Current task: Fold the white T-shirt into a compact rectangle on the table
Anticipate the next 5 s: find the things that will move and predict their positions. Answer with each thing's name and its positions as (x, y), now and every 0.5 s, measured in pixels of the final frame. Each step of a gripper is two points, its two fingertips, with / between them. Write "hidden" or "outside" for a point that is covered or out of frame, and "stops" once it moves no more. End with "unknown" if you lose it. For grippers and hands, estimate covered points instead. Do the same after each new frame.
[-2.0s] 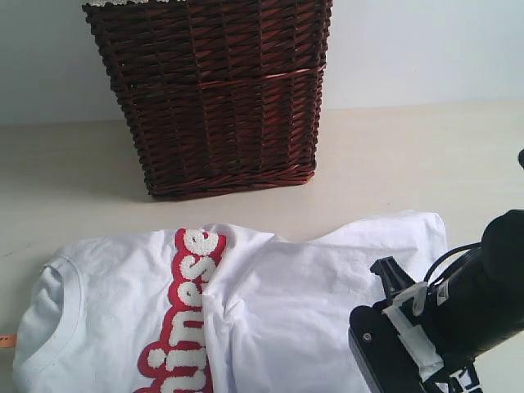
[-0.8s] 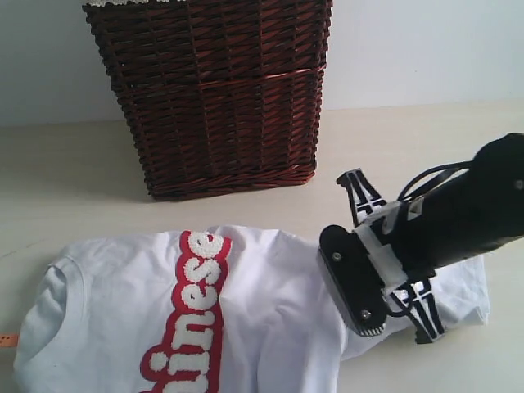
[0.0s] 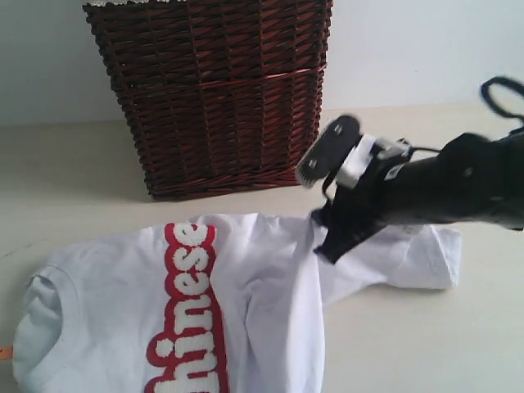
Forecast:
white T-shirt with red lettering: (205, 301) (209, 296) (209, 296) (208, 296) (207, 296) (205, 296) (218, 292) (251, 284) (281, 283) (281, 292) (280, 295)
robot's right gripper: (314, 220)/(340, 187) (403, 255)/(426, 222) (435, 286)/(464, 273) (397, 258)/(419, 261) (401, 244)/(420, 248) (398, 249)/(399, 249) (424, 167)/(425, 167) (485, 185)/(486, 184) (506, 152)/(507, 152) (494, 172)/outside (509, 340)/(506, 299)

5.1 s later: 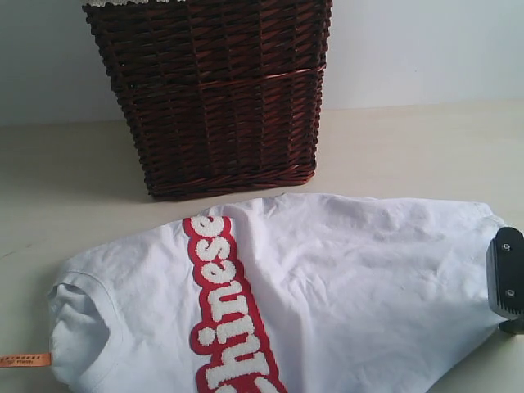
white T-shirt with red lettering: (280, 295) (279, 301) (277, 307) (279, 310) (282, 311) (282, 311) (284, 312) (291, 319) (312, 326) (329, 329) (329, 329)
robot's right gripper: (508, 336)/(506, 305) (504, 312)/(503, 310) outside (490, 292)/(510, 251) (500, 347)/(496, 290) outside/(516, 343) (515, 383)/(514, 379) outside outside outside outside

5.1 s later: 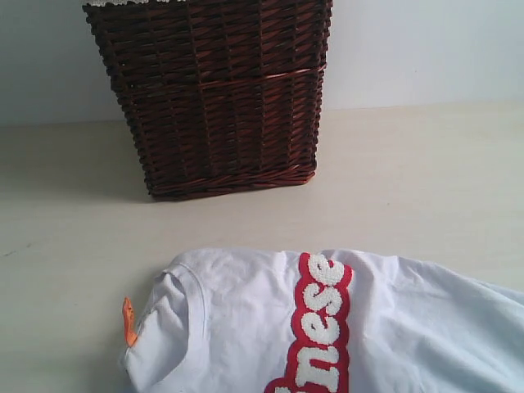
white T-shirt with red lettering: (329, 329) (329, 329) (327, 327) (324, 324) (323, 323) (329, 323) (353, 320) (363, 318) (363, 318) (359, 315) (350, 309)
robot's right gripper: outside (447, 333)/(447, 333) (384, 316)/(384, 316) (394, 256)/(406, 237) outside outside outside outside (418, 255)/(419, 252) (314, 361)/(316, 359) (288, 272)/(290, 270)

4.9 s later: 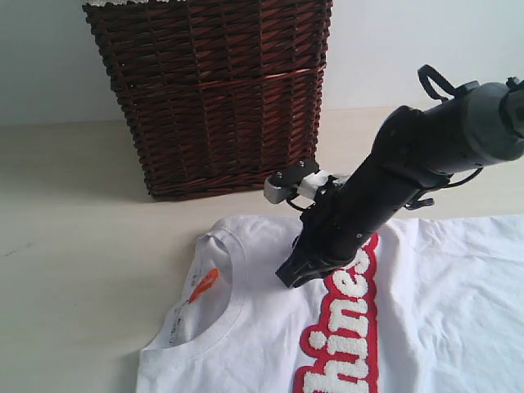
robot's left gripper: outside outside outside outside outside outside (82, 281)/(83, 281) (72, 268)/(73, 268) (65, 268)/(66, 268) (168, 207)/(183, 226) (260, 185)/(264, 218)
robot's right gripper: (289, 284)/(291, 283) outside outside outside outside stops

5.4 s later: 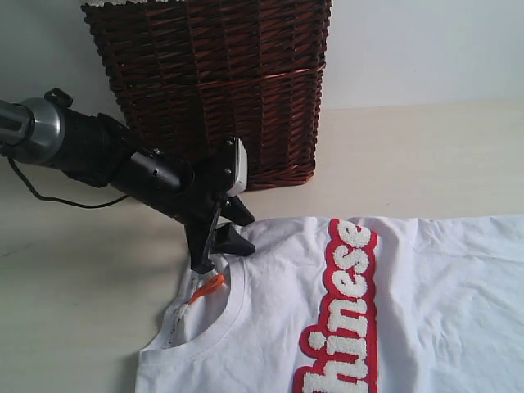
white T-shirt with red lettering: (350, 309) (350, 309) (350, 309) (350, 309) (341, 300) (366, 333) (373, 339) (373, 339) (373, 339) (366, 336) (353, 320)
robot's left gripper: (253, 223)/(254, 255) (256, 193)/(256, 193) (248, 206)/(255, 252) (252, 235)/(252, 239) (254, 206)/(253, 211) (204, 338)/(196, 359) (220, 305)/(199, 361) (251, 283)/(246, 331) (268, 280)/(268, 281) (285, 303)/(284, 323) (260, 211)/(260, 213)

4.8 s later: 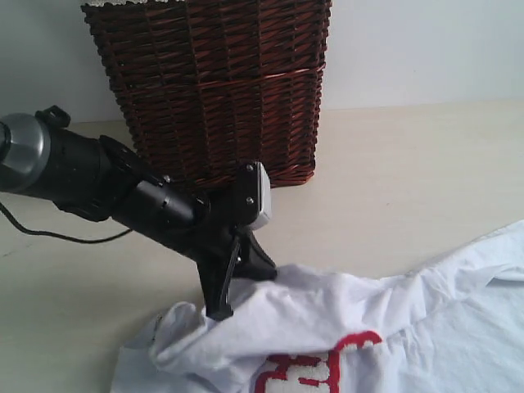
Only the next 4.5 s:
white T-shirt with red lettering: (360, 332) (337, 296) (336, 300) (331, 306) (327, 310) (326, 311) (321, 316) (319, 318) (314, 315) (307, 310)
robot's left gripper: (273, 272)/(274, 275) (248, 161)/(251, 171) (225, 152)/(252, 198) (233, 325)/(212, 390) outside (217, 277)/(216, 291) (194, 344)/(194, 344) (230, 240)/(230, 240) (243, 262)/(243, 263) (243, 219)/(243, 219)

